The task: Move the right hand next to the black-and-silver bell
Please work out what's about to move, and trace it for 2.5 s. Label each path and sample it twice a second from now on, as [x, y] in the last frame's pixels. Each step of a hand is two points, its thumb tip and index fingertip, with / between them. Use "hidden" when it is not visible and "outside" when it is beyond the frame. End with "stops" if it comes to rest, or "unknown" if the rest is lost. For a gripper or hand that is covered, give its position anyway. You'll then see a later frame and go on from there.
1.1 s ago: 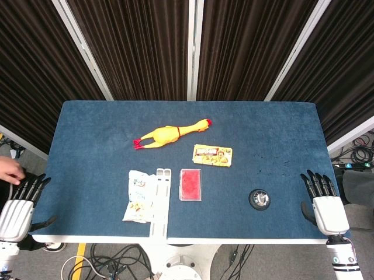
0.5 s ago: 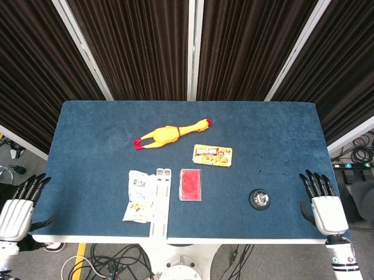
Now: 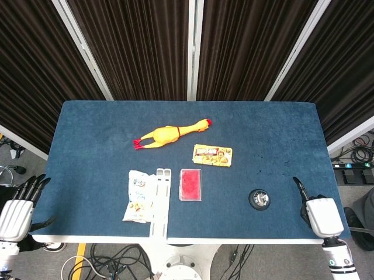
right robot hand: [304, 205]/[294, 178] [292, 212]/[280, 189] [282, 216]/[268, 195] [279, 219]/[265, 197] stops

